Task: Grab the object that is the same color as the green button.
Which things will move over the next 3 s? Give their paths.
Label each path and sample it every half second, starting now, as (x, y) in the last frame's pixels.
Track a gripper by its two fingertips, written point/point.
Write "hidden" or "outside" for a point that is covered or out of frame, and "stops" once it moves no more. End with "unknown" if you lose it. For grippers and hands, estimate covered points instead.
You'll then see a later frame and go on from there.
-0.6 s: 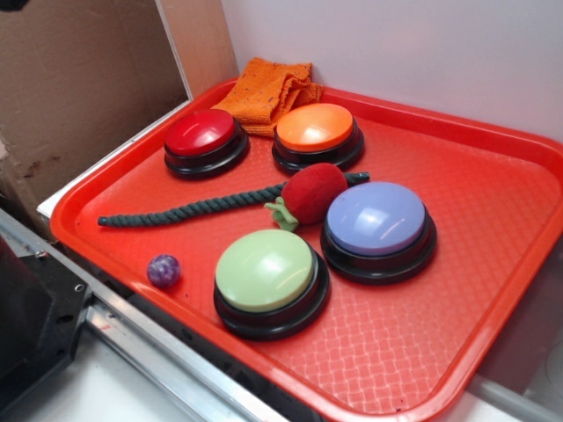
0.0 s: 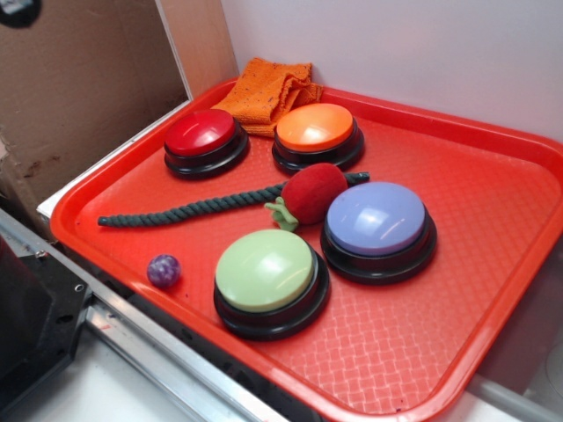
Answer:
robot's right gripper: outside/(37, 15) (86, 55)/(112, 89) (165, 134)/(199, 162) (190, 175)/(231, 201) (199, 199)/(239, 225) (220, 201)/(245, 215) (226, 204)/(239, 212)

